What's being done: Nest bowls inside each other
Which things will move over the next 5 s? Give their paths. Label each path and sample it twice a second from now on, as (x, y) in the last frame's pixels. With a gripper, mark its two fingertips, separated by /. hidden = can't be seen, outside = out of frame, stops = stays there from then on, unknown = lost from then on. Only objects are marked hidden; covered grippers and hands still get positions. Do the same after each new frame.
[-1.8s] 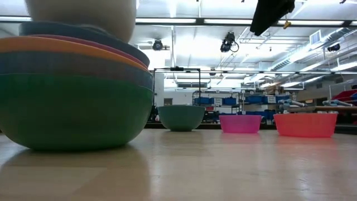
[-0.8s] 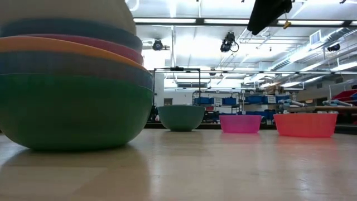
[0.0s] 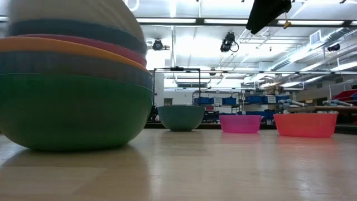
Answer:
large green bowl: (72, 111) (74, 111) (95, 113) (111, 114) stops
grey bowl: (71, 92) (74, 93) (95, 95) (111, 96) stops
orange bowl: (69, 79) (71, 79) (93, 82) (109, 83) stops
dusty pink bowl: (74, 73) (79, 74) (100, 77) (115, 79) stops
blue bowl: (76, 58) (85, 61) (104, 64) (119, 66) stops
white bowl: (75, 34) (85, 37) (105, 45) (120, 51) stops
dark teal-green bowl: (181, 118) (181, 118) (181, 118) (181, 118) (181, 118) (181, 118) (181, 118) (185, 117) (184, 100) (167, 46) (161, 21)
robot's left gripper: outside outside (41, 14)/(27, 1) outside outside outside outside outside outside (83, 19)/(81, 17) (84, 19)/(82, 17)
robot's right gripper: (248, 30)/(252, 33) (248, 30)/(252, 33) (248, 30)/(252, 34) (241, 31)/(245, 34) (189, 58)/(195, 63) (172, 96)/(174, 96) (182, 108)/(182, 106) (182, 121)/(184, 119) (183, 116)/(183, 116) (157, 17)/(157, 17) outside

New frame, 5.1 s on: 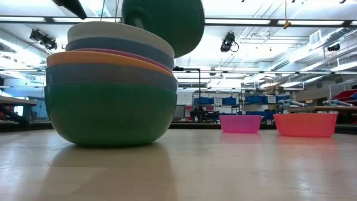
dark teal-green bowl: (163, 22) (147, 30) (137, 38) (129, 44) stops
small magenta bowl: (240, 123) (240, 123) (240, 123) (240, 123) (240, 123) (240, 123) (240, 123) (238, 122) (219, 93) (177, 22) hidden
robot's right gripper: outside outside/(145, 3) outside/(148, 0) outside/(165, 9) (213, 59)/(215, 61) (228, 99)/(230, 99) (229, 121)/(232, 119) (231, 126)/(231, 126) (221, 104)/(221, 104) outside outside

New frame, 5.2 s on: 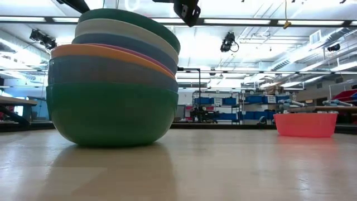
small coral-red bowl: (306, 124) (306, 124) (306, 124) (306, 124) (306, 124) (299, 118) (267, 86) (187, 26) (150, 24) (132, 27) hidden
robot's right gripper: outside (218, 31)/(218, 38) (271, 65)/(270, 66) (301, 102)/(300, 101) (305, 118)/(304, 116) (310, 133)/(310, 133) (276, 99)/(276, 99) outside outside outside/(149, 4) outside

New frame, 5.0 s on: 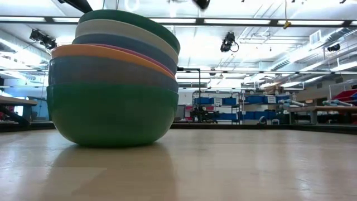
robot's left gripper: (93, 16)/(92, 14) (102, 4)/(101, 2) outside outside outside outside outside (84, 11)/(81, 7) (95, 34)/(93, 32) (94, 33)/(90, 30) (94, 32)/(91, 28)
robot's right gripper: outside outside outside outside outside outside outside outside/(266, 0) (268, 1)/(263, 6) outside outside

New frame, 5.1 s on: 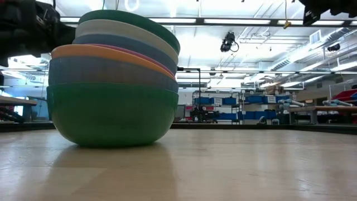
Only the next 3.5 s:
robot's left gripper: (96, 36)/(93, 33) (98, 48)/(97, 46) (96, 51)/(94, 48) (99, 62)/(98, 60) stops
robot's right gripper: outside (288, 27)/(283, 31) (284, 43)/(278, 47) (282, 53)/(277, 56) (280, 57)/(275, 60) stops

